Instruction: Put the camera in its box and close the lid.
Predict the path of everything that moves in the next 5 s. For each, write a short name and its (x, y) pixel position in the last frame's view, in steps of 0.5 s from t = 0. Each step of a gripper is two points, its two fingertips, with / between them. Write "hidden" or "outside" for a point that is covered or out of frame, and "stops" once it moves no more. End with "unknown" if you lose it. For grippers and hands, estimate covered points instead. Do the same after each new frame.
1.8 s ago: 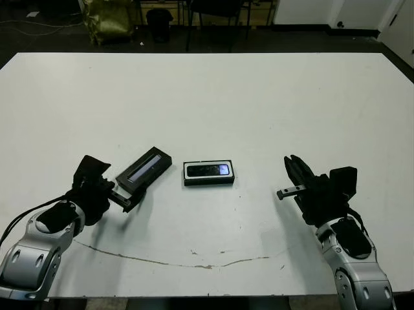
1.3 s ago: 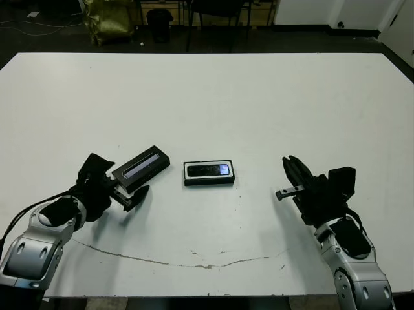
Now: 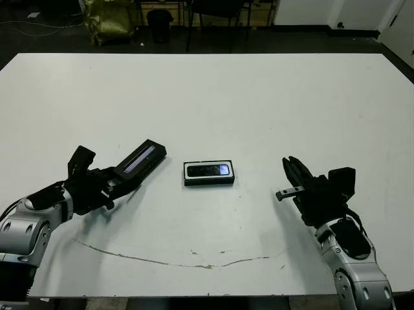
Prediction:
black box lid with window: (140, 161) (157, 147) (175, 132) (190, 128) (201, 140) (211, 152) (220, 153) (219, 156) (215, 158) (214, 161) (213, 164)
left gripper: (122, 165)/(142, 183) (138, 147)/(155, 168) (153, 129)/(168, 154) (168, 122)/(179, 149) (180, 132)/(188, 157) (192, 142)/(197, 166) (200, 142)/(204, 166) (200, 144)/(203, 168) (197, 147)/(200, 169) (197, 149)/(199, 172) (196, 152)/(198, 176)

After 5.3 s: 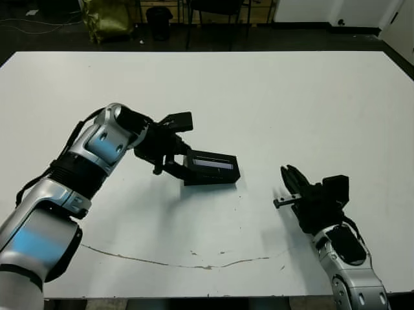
left gripper: (196, 154)/(197, 178) (195, 155)/(195, 179) (192, 158)/(193, 182) (190, 160)/(191, 185) (190, 161)/(191, 186) (192, 156)/(190, 189) (186, 152)/(181, 191) (163, 153)/(158, 192) (158, 129)/(167, 156) (179, 125)/(193, 136) (209, 149)/(213, 151)

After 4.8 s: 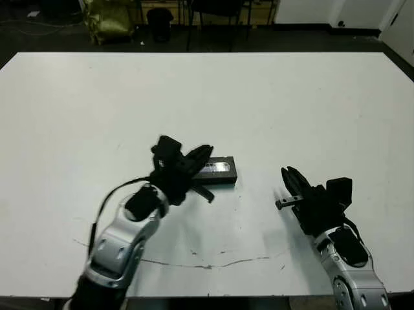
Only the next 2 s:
left gripper: (209, 145)/(213, 147) (209, 155)/(213, 157) (209, 155)/(213, 157) (204, 162)/(208, 164) (144, 111)/(148, 112)

